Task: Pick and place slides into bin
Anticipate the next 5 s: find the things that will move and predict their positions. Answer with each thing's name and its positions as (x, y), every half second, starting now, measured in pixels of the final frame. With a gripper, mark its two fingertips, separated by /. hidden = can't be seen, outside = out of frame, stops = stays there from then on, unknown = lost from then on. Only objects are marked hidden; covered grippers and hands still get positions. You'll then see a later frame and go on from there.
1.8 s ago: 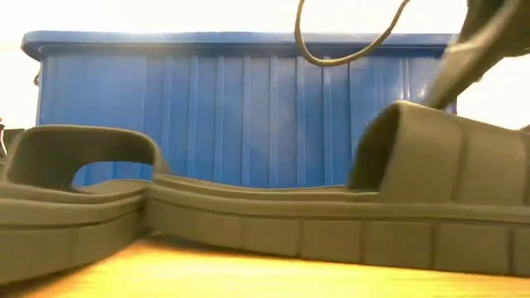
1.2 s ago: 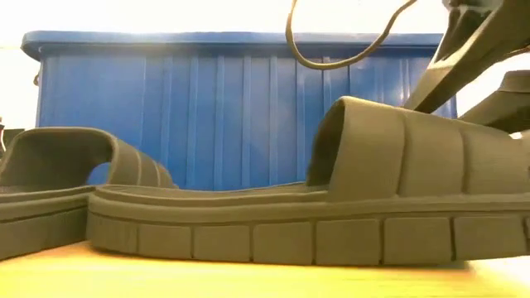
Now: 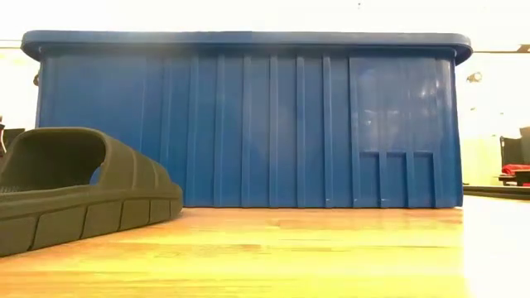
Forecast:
blue plastic bin: (248, 119) (248, 119) (248, 119) (248, 119) (240, 119) (238, 118) (238, 118) (238, 118) (235, 118) (239, 118) (241, 118)
right gripper: outside outside (318, 46)/(332, 53) (327, 89)/(340, 93) (321, 96)/(333, 99) (308, 89)/(320, 94) (304, 89)/(318, 94) (310, 90)/(331, 96) (329, 92)/(364, 97) (320, 84)/(352, 89) (306, 43)/(324, 41)

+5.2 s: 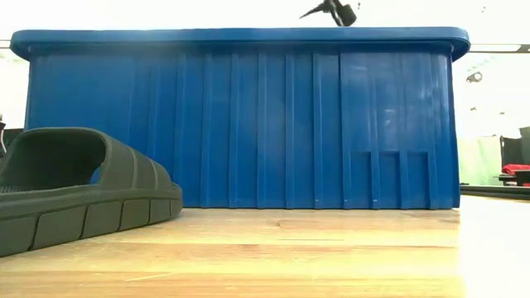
left gripper: outside outside outside outside outside (41, 18)/(105, 39) (18, 74)/(87, 85) (33, 136)/(89, 134) (70, 164)/(103, 153) outside outside

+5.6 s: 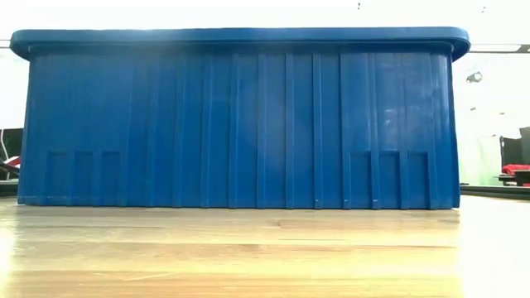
dark slide sandal: hidden hidden hidden hidden hidden hidden (233, 5) (247, 27) hidden hidden hidden
right gripper: outside outside outside outside outside outside outside (238, 18)/(245, 26) (236, 51)/(247, 58) (222, 74)/(233, 81) (225, 83)/(237, 88)

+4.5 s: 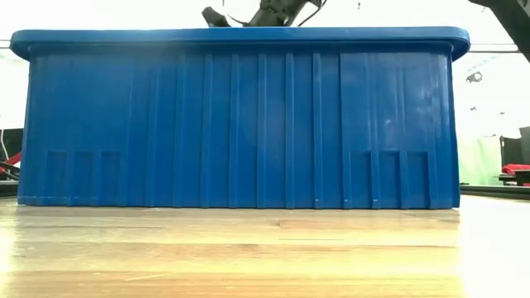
blue plastic bin: (241, 118) (234, 117) (228, 117) stops
right gripper: (222, 74)/(233, 81) (225, 83)/(237, 88) (229, 89)/(242, 94) (230, 88)/(253, 93) (220, 80)/(254, 87) (209, 67)/(238, 74) outside outside outside outside (412, 3)/(421, 6)

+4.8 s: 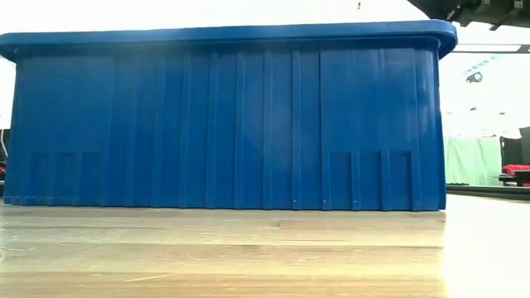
left gripper: outside outside outside outside (99, 5)/(108, 1) (104, 10)/(111, 5) (108, 15)/(115, 9) (111, 21)/(117, 16) (113, 26)/(119, 23) stops
right gripper: (407, 1)/(417, 5) (420, 7)/(427, 7) (426, 11)/(433, 9) (423, 15)/(430, 11) (420, 18)/(427, 14) (422, 18)/(430, 15) (424, 20)/(432, 17) (426, 28)/(433, 26) (427, 34)/(435, 31) stops

